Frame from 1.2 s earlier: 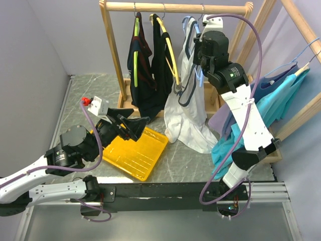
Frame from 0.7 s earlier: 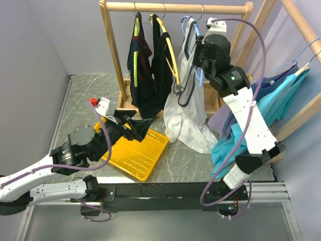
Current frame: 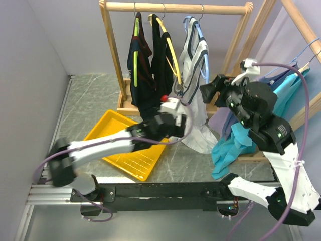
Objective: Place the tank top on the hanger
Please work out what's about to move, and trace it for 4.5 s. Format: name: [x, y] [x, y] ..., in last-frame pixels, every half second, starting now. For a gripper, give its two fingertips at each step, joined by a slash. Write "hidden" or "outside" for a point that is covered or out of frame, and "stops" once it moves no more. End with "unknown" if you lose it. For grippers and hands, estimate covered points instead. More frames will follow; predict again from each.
white tank top with navy trim: [192, 95] [192, 95] [195, 92] [196, 89] [194, 85] [194, 70] [195, 67] [194, 67] stops
yellow hanger: [167, 44] [167, 44] [167, 44] [167, 44] [167, 44] [167, 43] [167, 43] [166, 43] [159, 45] [161, 45]
turquoise shirt: [256, 120] [256, 120] [256, 120] [256, 120] [256, 120] [256, 120] [256, 120] [256, 120] [256, 118] [255, 113]
robot's left gripper: [167, 120]/[185, 126] [170, 127]/[186, 130] [181, 132]/[197, 135] [189, 131]/[205, 132] [190, 126]/[190, 126] [191, 93]/[191, 93] [180, 96]/[195, 98] [183, 99]/[199, 102] [164, 130]/[179, 134] [139, 140]/[154, 141]
robot's right gripper: [200, 86]/[217, 87] [198, 103]/[214, 102] [200, 105]/[217, 103] [200, 105]/[217, 103] [200, 105]/[215, 103] [201, 100]/[216, 99] [198, 100]/[213, 98] [196, 104]/[212, 102] [191, 117]/[209, 115] [176, 141]/[192, 138]

